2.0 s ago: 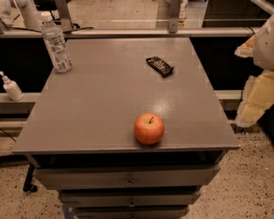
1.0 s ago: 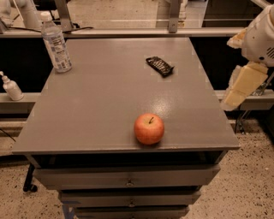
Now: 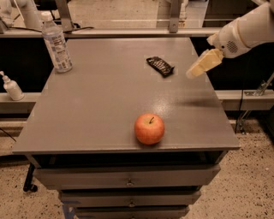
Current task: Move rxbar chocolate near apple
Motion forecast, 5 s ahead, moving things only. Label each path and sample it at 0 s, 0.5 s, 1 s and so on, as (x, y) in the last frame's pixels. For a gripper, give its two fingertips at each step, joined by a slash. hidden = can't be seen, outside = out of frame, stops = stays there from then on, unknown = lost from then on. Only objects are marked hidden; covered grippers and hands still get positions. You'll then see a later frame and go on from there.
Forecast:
black RXBAR chocolate bar: (160, 67) (160, 67) (160, 67) (160, 67) (160, 67) (160, 64) (159, 67) (159, 68) (163, 72) (169, 82) (175, 92)
robot gripper with yellow fingers: (189, 75)/(208, 40) (178, 75)/(197, 42) (167, 75)/(187, 44) (159, 75)/(179, 48) (159, 75)/(175, 54) (163, 68)/(169, 60) (167, 64)/(166, 61) (168, 64)/(166, 61) (171, 67)/(169, 64) (179, 78)/(177, 75) (187, 90)/(185, 86)

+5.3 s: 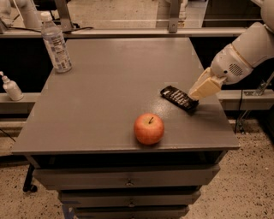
robot gripper with yellow fingers: (192, 97)/(190, 93) (191, 104)/(189, 100) (191, 109)/(190, 97) (190, 113)/(192, 89) (189, 117)/(193, 80) (185, 119)/(193, 77) (182, 121)/(192, 78) (182, 115)/(189, 83) (181, 109)/(185, 89) (181, 105)/(183, 92) (182, 107)/(184, 92)

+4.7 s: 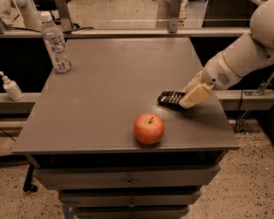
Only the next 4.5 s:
black RXBAR chocolate bar: (176, 99) (176, 104) (175, 113) (177, 117) (177, 116) (179, 119) stops
robot gripper with yellow fingers: (182, 105)/(184, 91) (182, 110)/(183, 95) (182, 119)/(181, 103) (182, 123)/(180, 107) (183, 122)/(181, 106) (186, 128)/(182, 101) (196, 138)/(184, 87) (204, 121)/(199, 70) (202, 97)/(210, 48) (202, 81)/(217, 33)

